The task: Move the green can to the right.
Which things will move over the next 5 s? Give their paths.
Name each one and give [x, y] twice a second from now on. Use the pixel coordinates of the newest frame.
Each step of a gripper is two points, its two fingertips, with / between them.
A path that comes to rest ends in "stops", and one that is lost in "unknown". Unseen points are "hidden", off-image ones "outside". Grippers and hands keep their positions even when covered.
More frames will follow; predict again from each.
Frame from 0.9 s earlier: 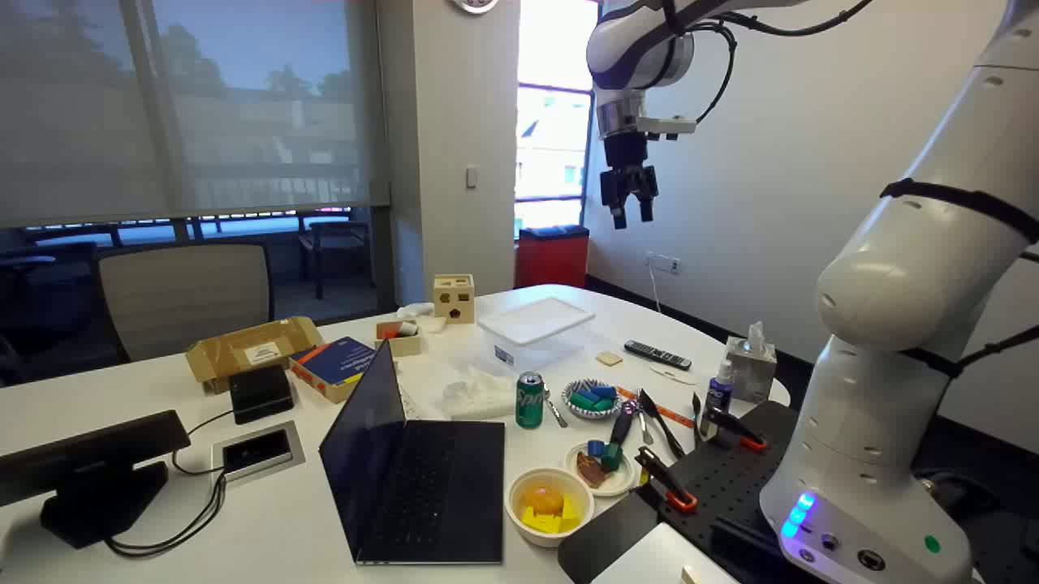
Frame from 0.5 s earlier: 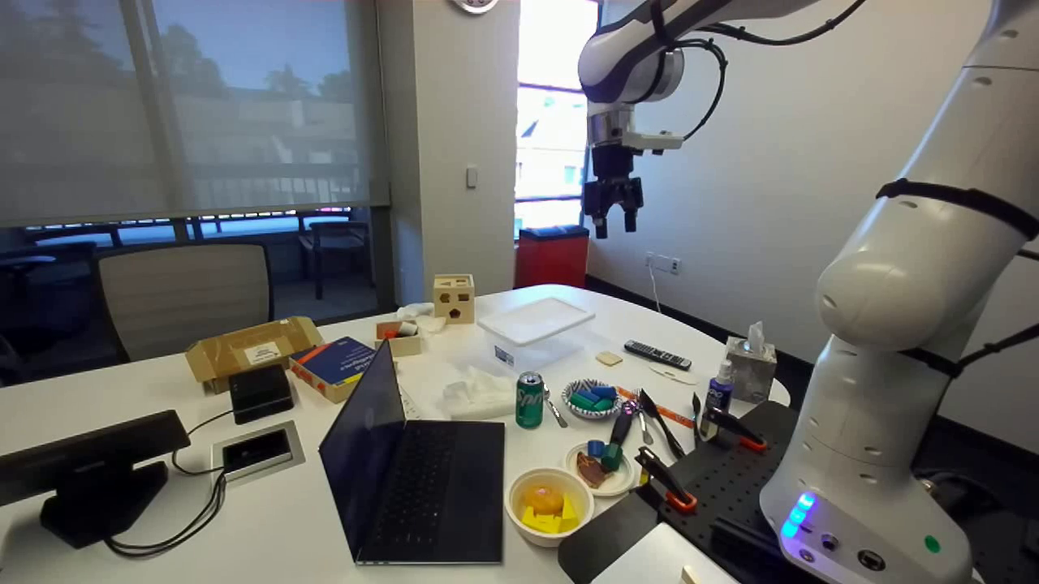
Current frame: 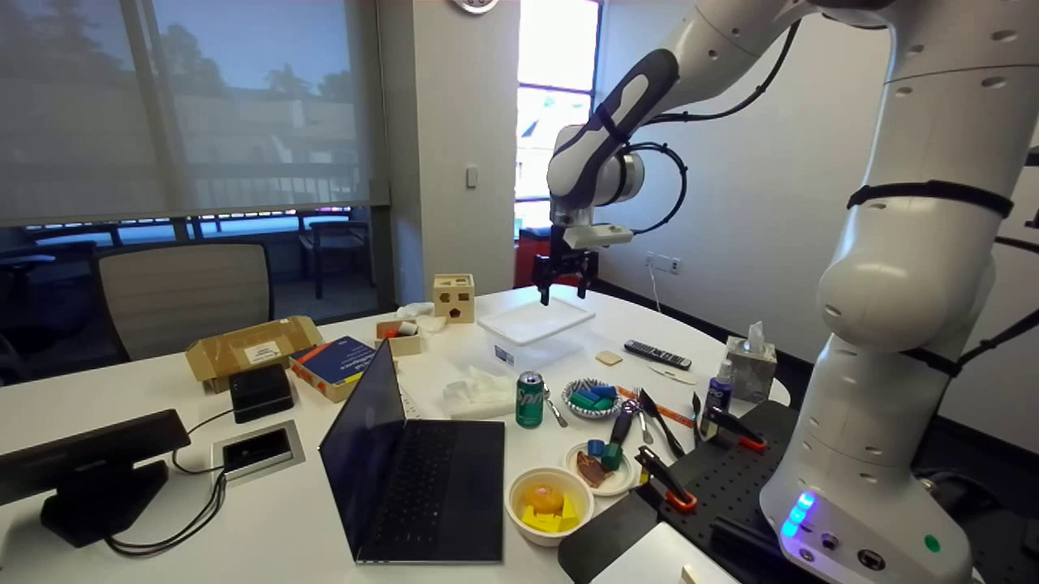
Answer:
green soda can: [529, 401] [529, 401] [529, 401] [529, 401] [528, 401] [528, 401] [558, 377] [596, 347] [631, 339] [653, 354] [661, 363]
gripper: [579, 297]/[546, 304] [567, 341]/[533, 346] [552, 365]/[518, 370] [546, 379]/[513, 384] [543, 382]/[511, 387] [539, 384]/[515, 388] [552, 369]/[528, 370] [603, 330]/[580, 329] [645, 325]/[622, 324] [666, 340]/[642, 341] [678, 357]/[654, 356]

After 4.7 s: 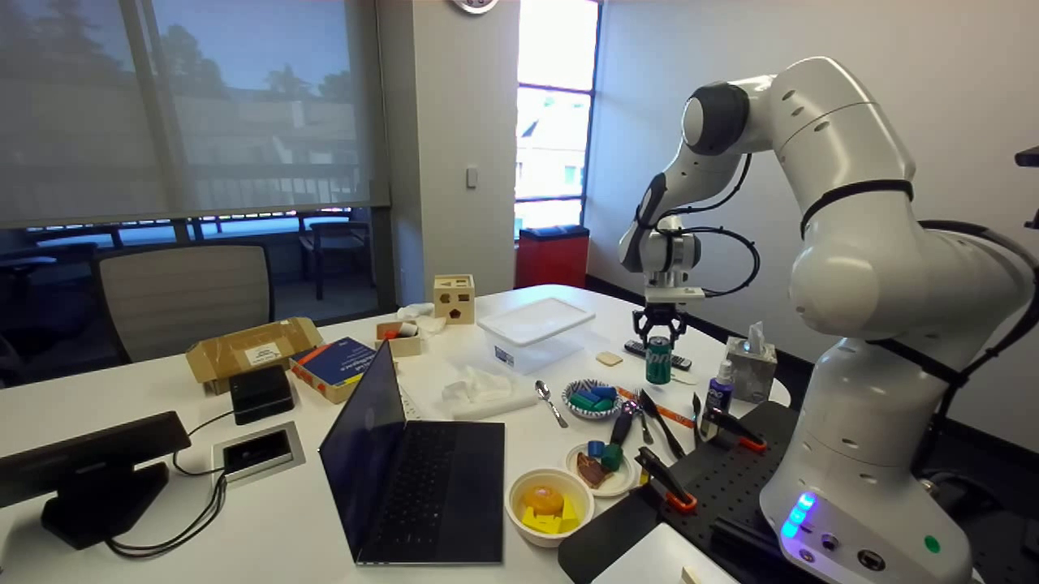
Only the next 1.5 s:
gripper: [670, 348]/[647, 348] [678, 356]/[654, 355] [677, 350]/[645, 347] [673, 311]/[640, 312]

